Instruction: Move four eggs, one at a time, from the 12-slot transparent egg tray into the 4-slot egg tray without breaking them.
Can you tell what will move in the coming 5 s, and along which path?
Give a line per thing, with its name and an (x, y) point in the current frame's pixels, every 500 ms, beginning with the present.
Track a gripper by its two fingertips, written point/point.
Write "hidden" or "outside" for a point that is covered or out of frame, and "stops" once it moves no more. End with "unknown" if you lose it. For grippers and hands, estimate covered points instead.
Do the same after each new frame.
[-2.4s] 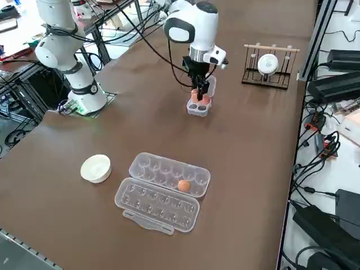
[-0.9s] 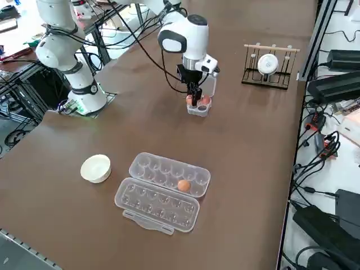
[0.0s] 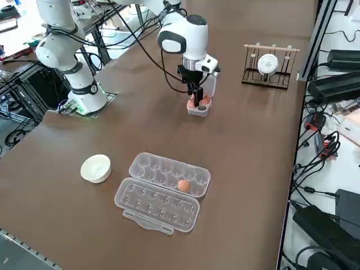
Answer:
gripper: (196, 106)/(190, 95) (197, 105)/(190, 93) (196, 112)/(186, 100) (194, 136)/(179, 124) (195, 162)/(177, 150) (201, 173)/(180, 163) (197, 181)/(176, 172) (193, 185)/(172, 176) (195, 187)/(175, 179) (196, 189)/(176, 181) (195, 189)/(176, 182)

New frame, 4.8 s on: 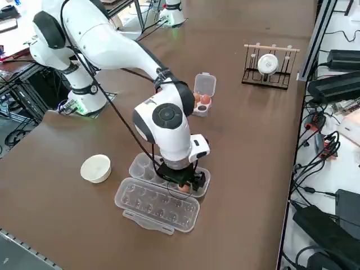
brown egg: (184, 186) (184, 186) (185, 187) (186, 182) (188, 160) (191, 138) (193, 118) (196, 103) (199, 97) (201, 95) (201, 98)
gripper: (196, 189)/(176, 181) (194, 190)/(175, 183) (192, 190)/(177, 184) (191, 189)/(178, 184) (191, 180)/(178, 174) (194, 155)/(182, 147) (197, 123)/(190, 112) (198, 110)/(194, 100) (203, 99)/(201, 91) (203, 100)/(201, 92) (202, 103)/(201, 94)

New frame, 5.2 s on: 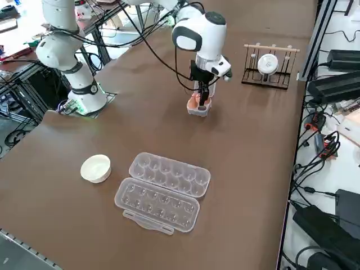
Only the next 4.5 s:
gripper: (201, 104)/(200, 96) (201, 105)/(200, 97) (201, 106)/(200, 97) (201, 107)/(200, 93) (205, 100)/(203, 86) (201, 76)/(201, 62) (190, 63)/(193, 48) (187, 53)/(193, 38) (180, 47)/(191, 33) (177, 42)/(188, 29)

